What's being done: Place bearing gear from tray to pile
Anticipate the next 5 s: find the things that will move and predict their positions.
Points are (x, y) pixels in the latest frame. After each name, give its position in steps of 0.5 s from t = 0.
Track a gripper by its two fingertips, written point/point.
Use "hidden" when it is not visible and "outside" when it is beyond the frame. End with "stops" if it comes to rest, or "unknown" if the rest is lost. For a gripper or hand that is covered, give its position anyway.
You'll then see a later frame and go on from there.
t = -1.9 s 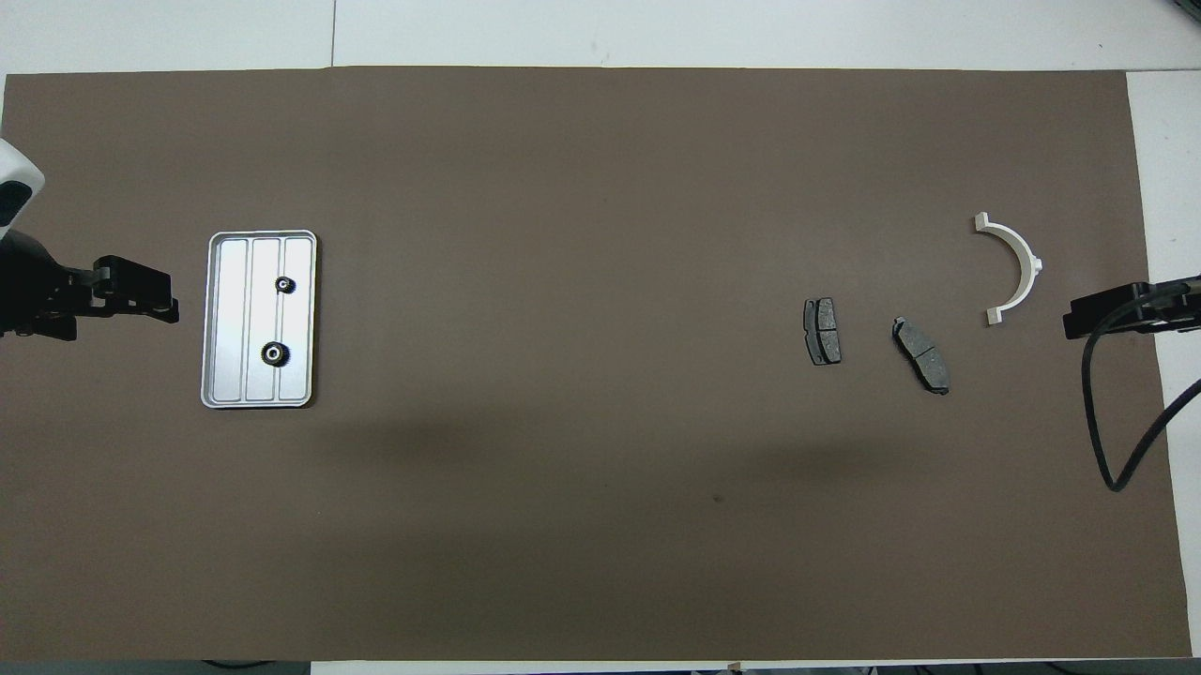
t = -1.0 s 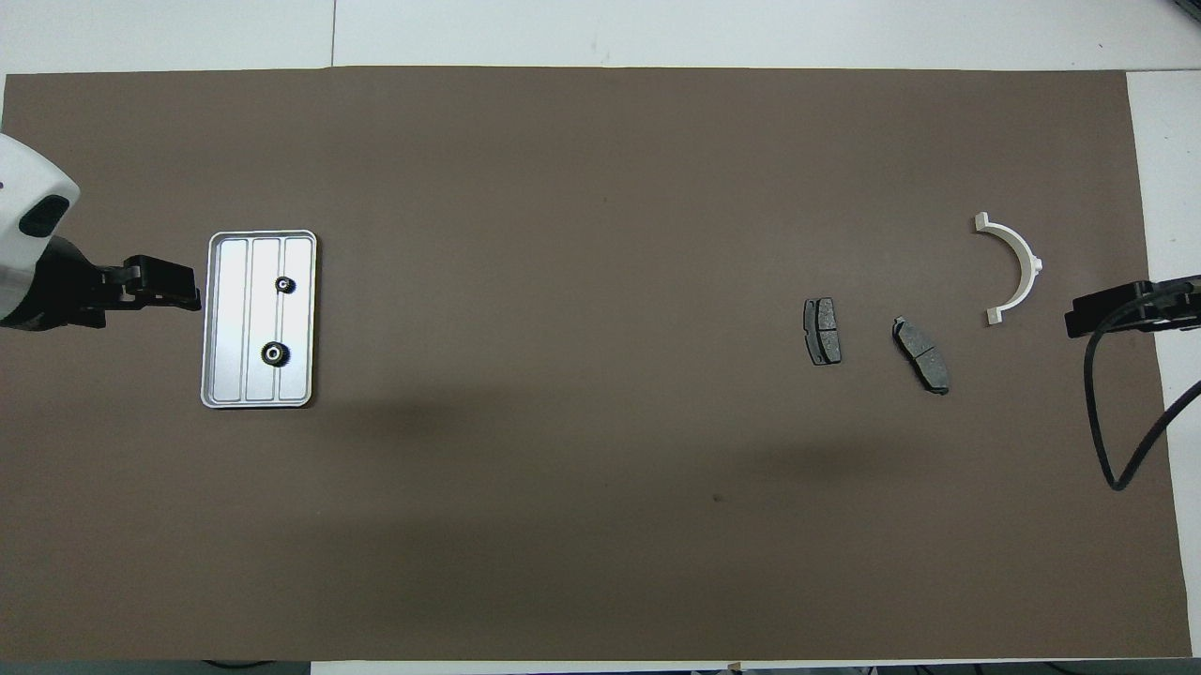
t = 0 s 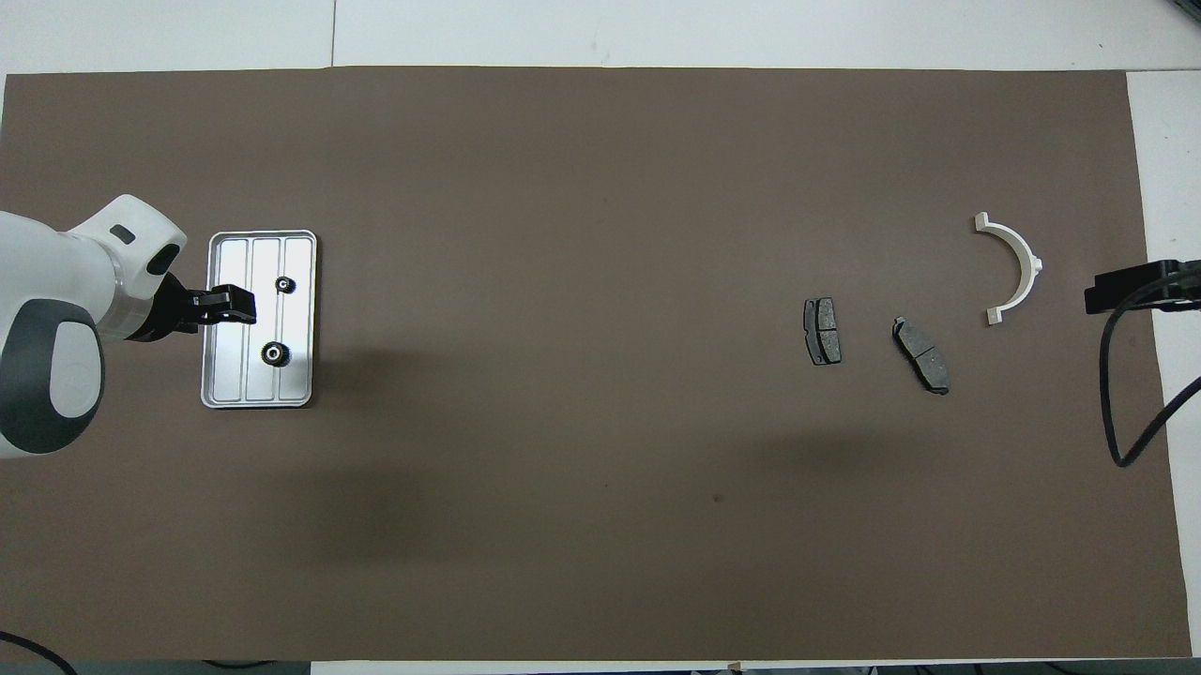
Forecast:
large black bearing gear: (274, 352) (274, 352) (274, 352) (274, 352) (274, 352) (287, 322) hidden hidden hidden hidden (593, 349)
robot's left gripper: (245, 311)/(188, 321) (269, 325)/(219, 331) (281, 334)/(241, 339) (288, 345)/(247, 349) (283, 350)/(254, 353) (278, 321)/(253, 325) (437, 300)/(413, 308) (574, 323)/(551, 334) (603, 340)/(582, 351) (602, 334)/(566, 353) (527, 289)/(467, 323)
robot's right gripper: outside/(1097, 300) outside/(1097, 285) (1197, 295)/(1090, 297) (1192, 295)/(1085, 298) (1166, 298)/(1061, 303) (1161, 303)/(1057, 308) (1149, 303)/(1047, 307) (1155, 305)/(1054, 309) (1147, 312)/(1047, 315) (1127, 306)/(1032, 307) (1048, 269)/(964, 272)

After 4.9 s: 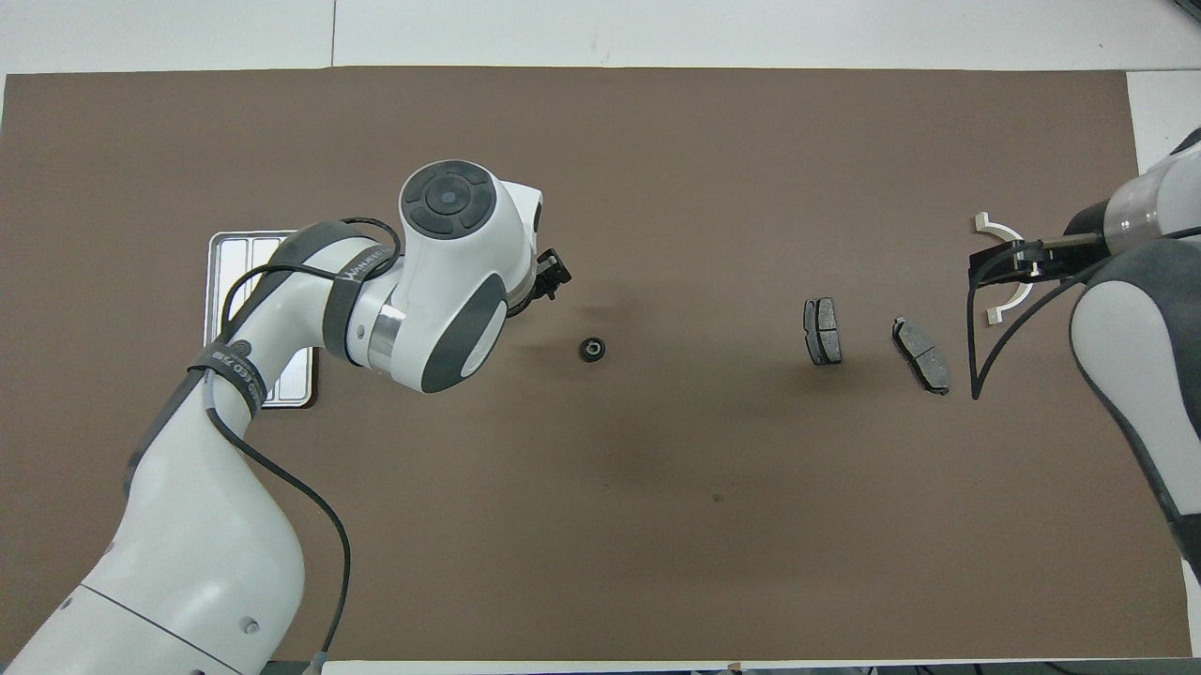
small black bearing gear: hidden hidden hidden hidden (285, 285) (285, 285) (285, 285) (285, 285) (285, 284) (284, 276) (308, 266)
robot's left gripper: (542, 289)/(484, 325) (411, 289)/(345, 315) (341, 270)/(274, 288) (279, 271)/(209, 281) (283, 276)/(220, 285) (291, 278)/(243, 284) (296, 276)/(248, 283) (294, 279)/(258, 284) (287, 279)/(269, 282) (284, 270)/(267, 273) (305, 262)/(288, 266)
robot's right gripper: (1063, 274)/(978, 277) (893, 259)/(814, 260) (743, 290)/(668, 292) (651, 322)/(579, 322) (636, 314)/(568, 314) (629, 314)/(561, 313) (628, 332)/(563, 331) (618, 350)/(553, 350) (623, 355)/(559, 354) (617, 356)/(568, 355) (605, 353)/(581, 353)

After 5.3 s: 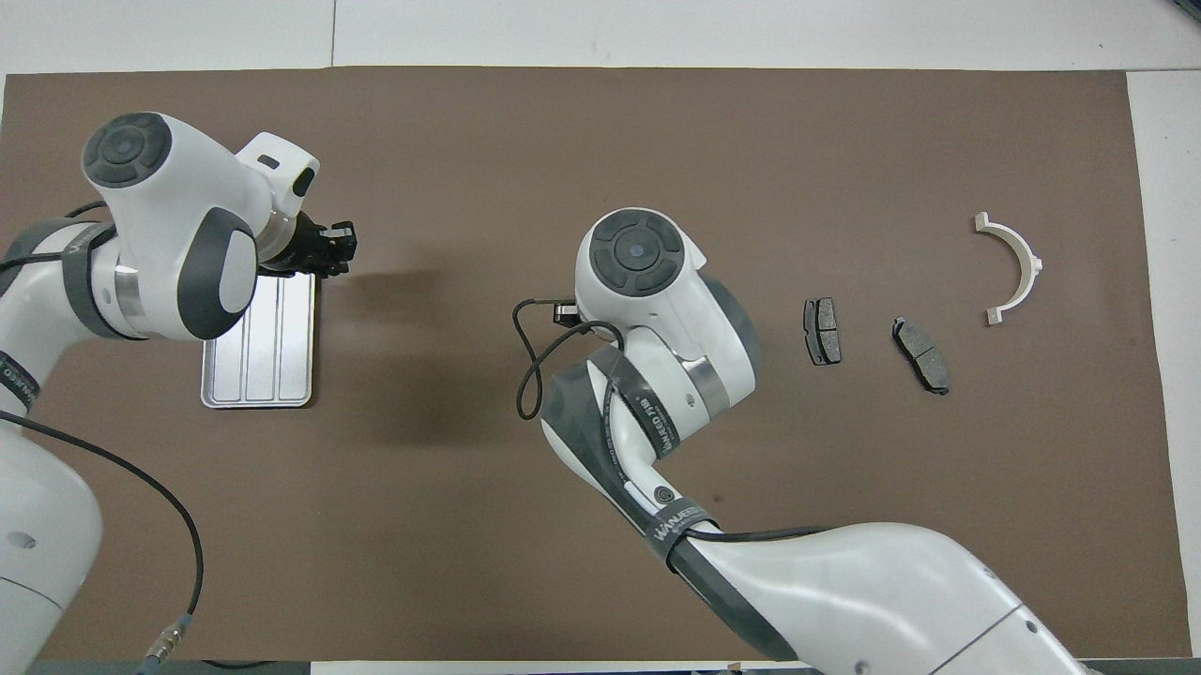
large black bearing gear: hidden hidden hidden (949, 216) (939, 244) (940, 257) (940, 263) (940, 263) hidden (940, 263) (940, 263)
small black bearing gear: (332, 266) (473, 281) hidden hidden hidden hidden hidden (580, 352) stops
robot's left gripper: (339, 261)/(323, 266) (482, 274)/(466, 282) (576, 313)/(560, 322) (580, 329)/(565, 337) (582, 339)/(567, 347) (585, 344)/(570, 352) (593, 329)/(547, 355) (484, 270)/(418, 311) (308, 284)/(223, 321) (182, 317)/(88, 350) (168, 317)/(73, 346)
robot's right gripper: (623, 325)/(598, 324) (786, 231)/(758, 234) (965, 202)/(940, 212) (965, 220)/(942, 230) (953, 247)/(932, 257) (958, 256)/(938, 267) (956, 262)/(936, 272) (970, 253)/(923, 274) (907, 223)/(851, 238) (759, 263)/(695, 270) (672, 311)/(609, 312)

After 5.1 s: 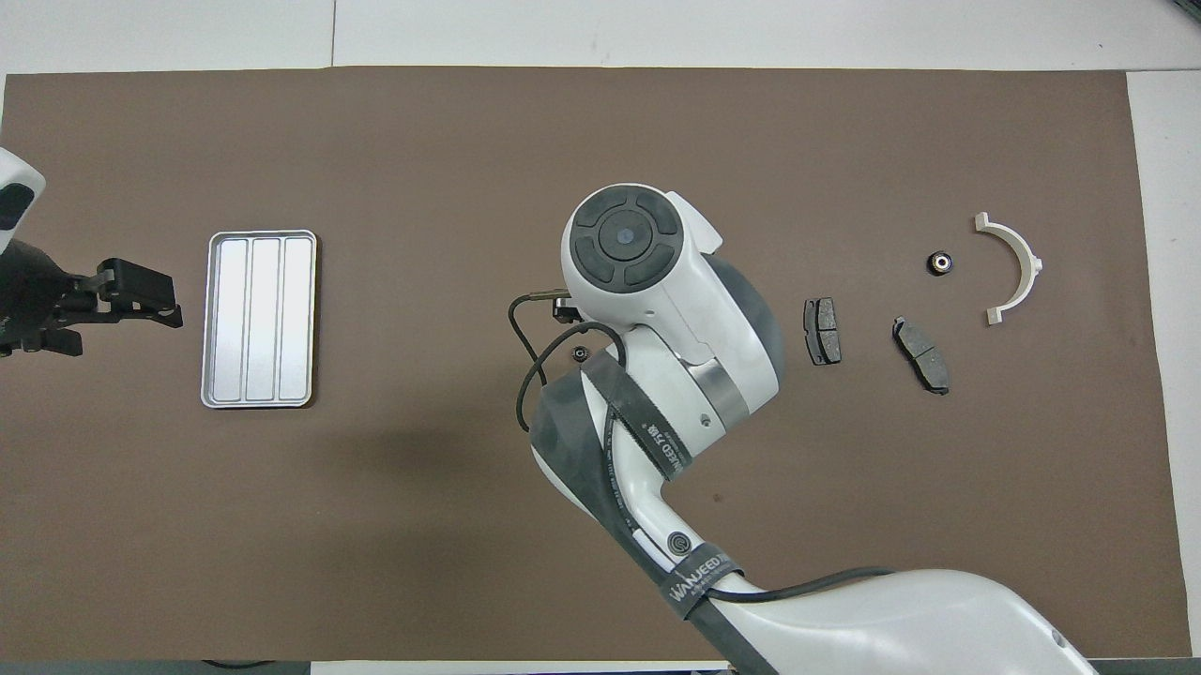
robot's left gripper: (167, 314)/(72, 341) (186, 299)/(88, 321) stops
robot's right gripper: (655, 316)/(593, 316) (620, 327)/(562, 326) (613, 335)/(558, 335) (613, 342)/(559, 342) (614, 346)/(561, 347) (608, 350)/(561, 351) (594, 350)/(576, 351) (635, 303)/(617, 304) (820, 215)/(801, 219) (896, 221)/(879, 227) (883, 252)/(868, 258)

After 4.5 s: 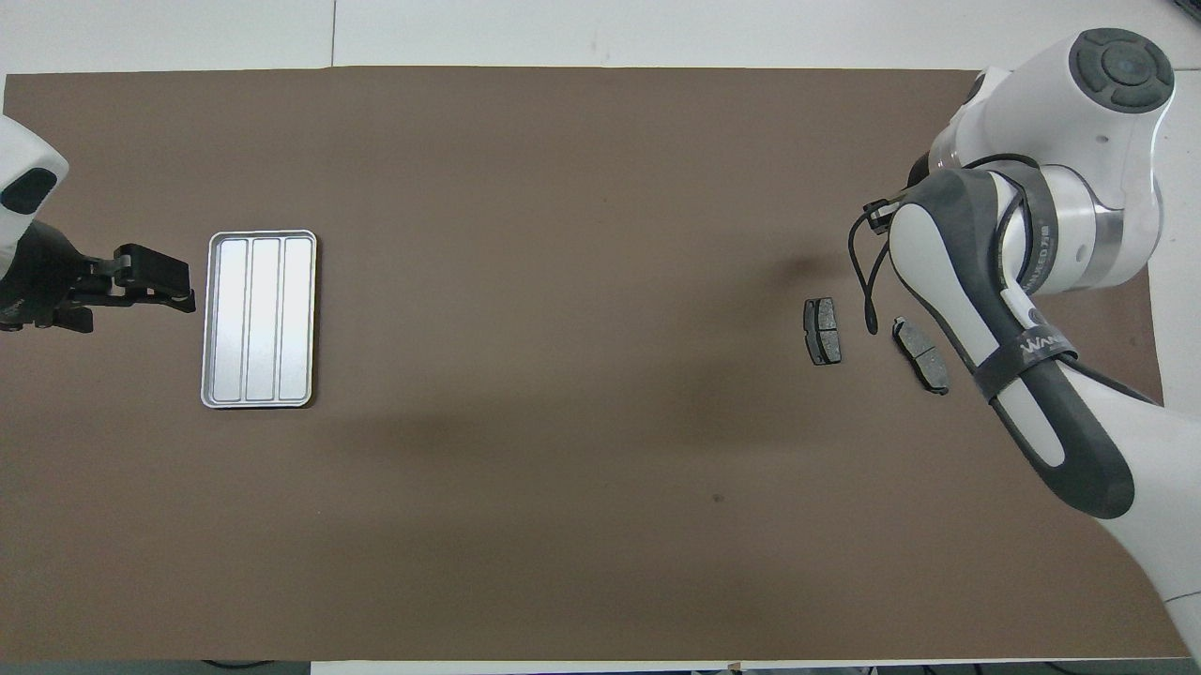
robot's right gripper: (896, 218)/(879, 223) (881, 252)/(866, 257) (900, 254)/(884, 260) (901, 258)/(886, 265) (897, 263)/(883, 269) (895, 265)/(881, 272) (915, 249)/(862, 271) (945, 227)/(881, 247) (1039, 268)/(948, 298) (1098, 283)/(998, 310) (1139, 282)/(1034, 303)

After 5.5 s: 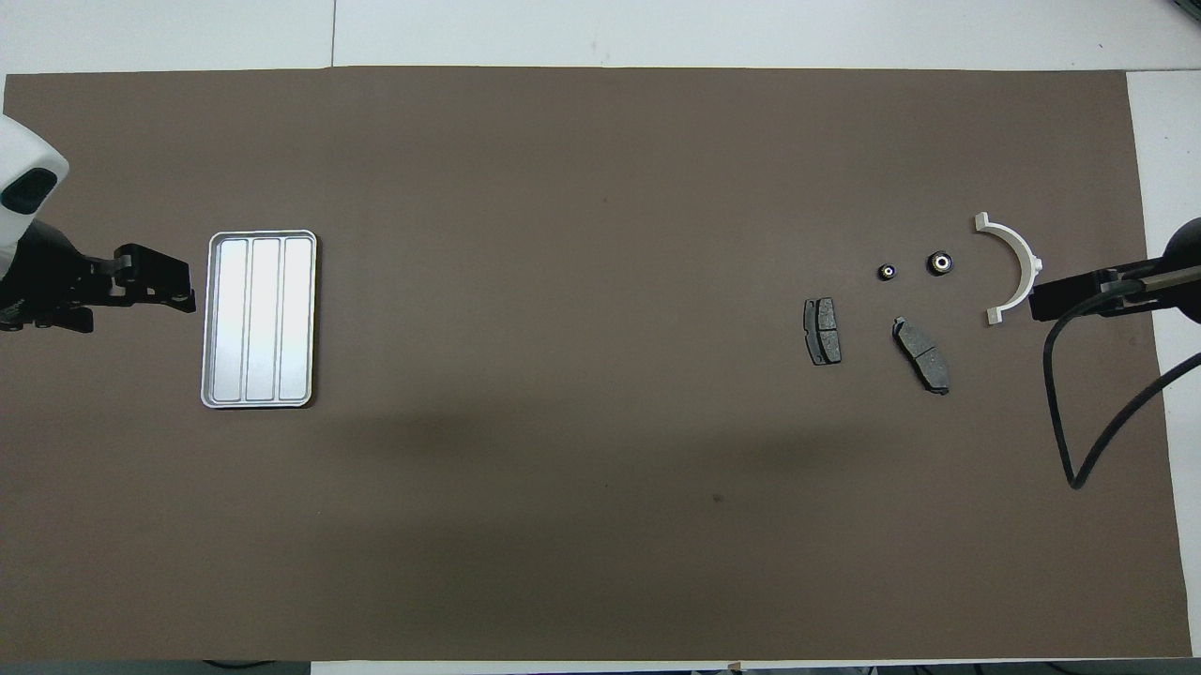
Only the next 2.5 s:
robot's right gripper: (1148, 291)/(1041, 306) (1146, 311)/(1040, 326) (1186, 316)/(1079, 322) (1193, 316)/(1085, 321) (1176, 316)/(1071, 320) (1175, 316)/(1070, 320)

